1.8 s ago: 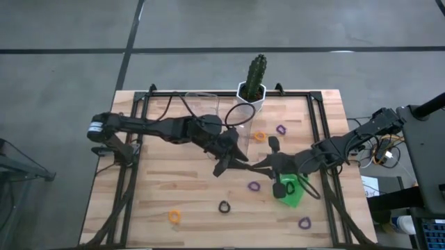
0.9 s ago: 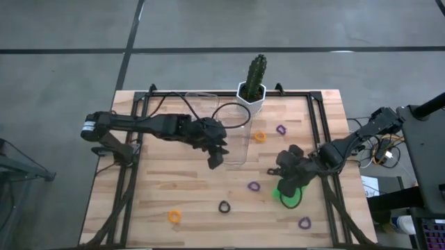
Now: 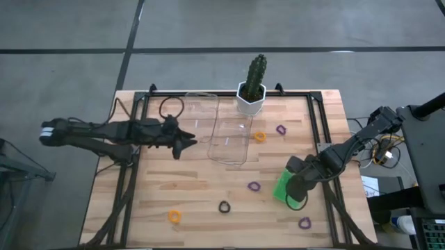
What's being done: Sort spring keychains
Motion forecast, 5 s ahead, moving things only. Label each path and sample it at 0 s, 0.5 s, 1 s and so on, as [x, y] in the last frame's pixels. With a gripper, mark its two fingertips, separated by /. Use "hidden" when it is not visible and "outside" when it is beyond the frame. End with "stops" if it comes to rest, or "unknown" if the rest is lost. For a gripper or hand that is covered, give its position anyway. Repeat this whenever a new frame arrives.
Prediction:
robot's left gripper: [195, 136]/[197, 141] [195, 138]/[197, 142] [195, 138]/[197, 142] [196, 150]/[196, 156] [205, 159]/[204, 165] [220, 175]/[222, 181] [224, 197]/[227, 203] [229, 203]/[234, 209] [223, 202]/[228, 208] stops
robot's right gripper: [295, 183]/[295, 183] [296, 187]/[296, 187] [295, 190]/[297, 186] [287, 185]/[288, 181] [289, 163]/[289, 160] [298, 157]/[297, 153] [297, 157]/[297, 154] [297, 159]/[296, 156] stops

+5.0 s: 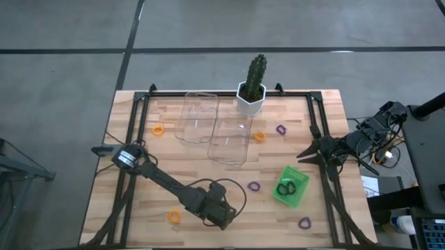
black spring keychain: [224, 207] [224, 207] [224, 207] [224, 207] [223, 206] [230, 204] [249, 209] [267, 216] [269, 200] [266, 171] [266, 158]
robot's left gripper: [219, 202]/[226, 206] [219, 205]/[225, 209] [218, 205]/[224, 208] [216, 203]/[222, 206] [216, 202]/[216, 202] [222, 199]/[223, 199] [245, 206]/[245, 207] [265, 205]/[265, 206] [269, 203]/[269, 204] [260, 165]/[260, 165] [261, 153]/[261, 153]
robot's right gripper: [298, 162]/[297, 159] [298, 162]/[297, 159] [298, 162]/[297, 159] [298, 162]/[297, 159] [298, 161]/[297, 159] [298, 162]/[297, 158] [298, 162]/[297, 159] [296, 164]/[295, 160] [292, 168]/[291, 165] [288, 170]/[287, 165] [280, 164]/[280, 154]

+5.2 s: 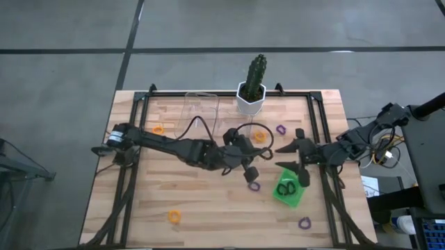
black spring keychain: [266, 153] [266, 156] [267, 156] [267, 156] [267, 156] [267, 156] [266, 157] [266, 157] hidden [291, 172] [290, 174]
robot's left gripper: [260, 150]/[260, 150] [261, 152]/[261, 152] [261, 152]/[261, 153] [260, 153]/[261, 154] [260, 151]/[261, 153] [260, 151]/[261, 153] [259, 147]/[261, 154] [243, 134]/[247, 142] [208, 128]/[213, 134] [187, 131]/[194, 136] [173, 128]/[179, 132]
robot's right gripper: [275, 163]/[275, 152] [270, 157]/[271, 147] [264, 160]/[265, 153] [264, 157]/[264, 156] [264, 157]/[264, 156] [264, 157]/[264, 156] [264, 157]/[264, 156] [269, 160]/[269, 159] [300, 199]/[299, 199] [290, 173]/[290, 173] [290, 174]/[290, 174]

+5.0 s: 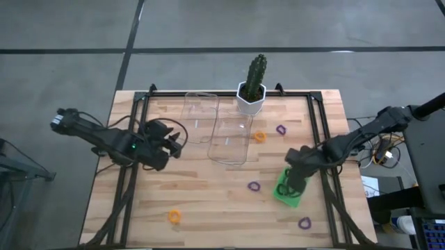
black spring keychain: [290, 174] hidden hidden hidden hidden [286, 190] stops
robot's right gripper: [290, 174]/[290, 174] [288, 177]/[289, 175] [291, 182]/[292, 180] [291, 186]/[292, 184] [290, 187]/[292, 182] [281, 174]/[285, 169] [277, 156]/[280, 151] [280, 137]/[284, 134] [284, 129]/[288, 129] [279, 131]/[283, 130] [279, 132]/[283, 131]

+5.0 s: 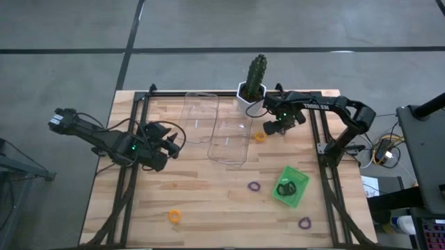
purple spring keychain: [281, 130] [281, 130] [281, 130] hidden hidden hidden [287, 128] [288, 128] [286, 136] [285, 142] [285, 143]
robot's right gripper: [279, 132]/[283, 131] [279, 133]/[283, 132] [277, 132]/[281, 131] [276, 132]/[281, 131] [284, 136]/[288, 134] [286, 129]/[290, 128] [289, 130]/[294, 129] [291, 132]/[296, 131] [290, 140]/[294, 139] [288, 147]/[292, 145] [286, 146]/[291, 144]

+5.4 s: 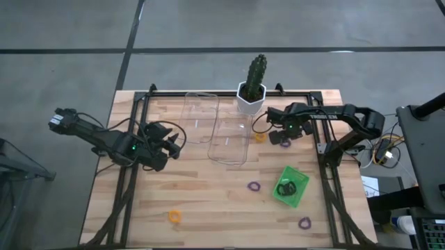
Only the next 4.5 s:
purple spring keychain: [285, 143] [287, 143] [287, 142] [286, 142] [286, 143] [285, 145] [286, 147] [295, 151] [306, 150] [301, 145]
robot's right gripper: [286, 141]/[291, 140] [285, 141]/[289, 139] [288, 142]/[292, 141] [288, 144]/[293, 142] [287, 145]/[290, 144] [287, 143]/[288, 143] [285, 143]/[286, 143] [295, 149]/[295, 149] [307, 146]/[307, 145] [304, 143]/[303, 143]

